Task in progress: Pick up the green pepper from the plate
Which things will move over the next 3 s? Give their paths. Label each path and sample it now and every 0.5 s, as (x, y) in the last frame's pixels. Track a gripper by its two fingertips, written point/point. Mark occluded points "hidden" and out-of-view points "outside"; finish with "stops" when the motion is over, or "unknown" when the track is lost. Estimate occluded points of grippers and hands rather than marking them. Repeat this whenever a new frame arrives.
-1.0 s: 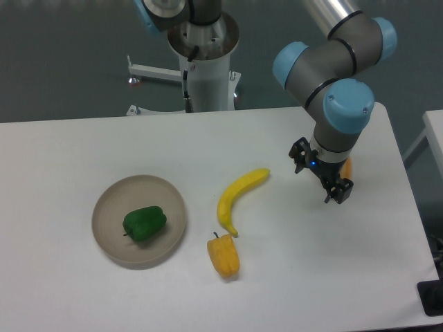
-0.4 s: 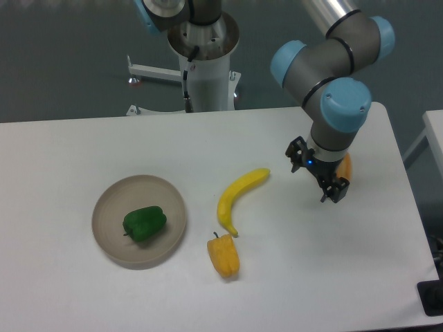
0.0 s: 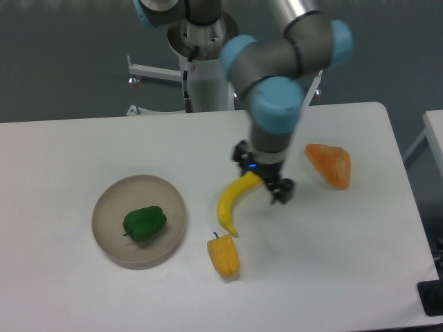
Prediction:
green pepper: (145, 223) (145, 223) (145, 223) (142, 227) (174, 214) (255, 204) (308, 180)
gripper: (294, 197)/(264, 172) (191, 214)/(164, 188) (167, 231)/(141, 205) (155, 234)/(138, 215) (173, 212)/(171, 209) (250, 203)/(250, 203) (311, 176)/(311, 176)

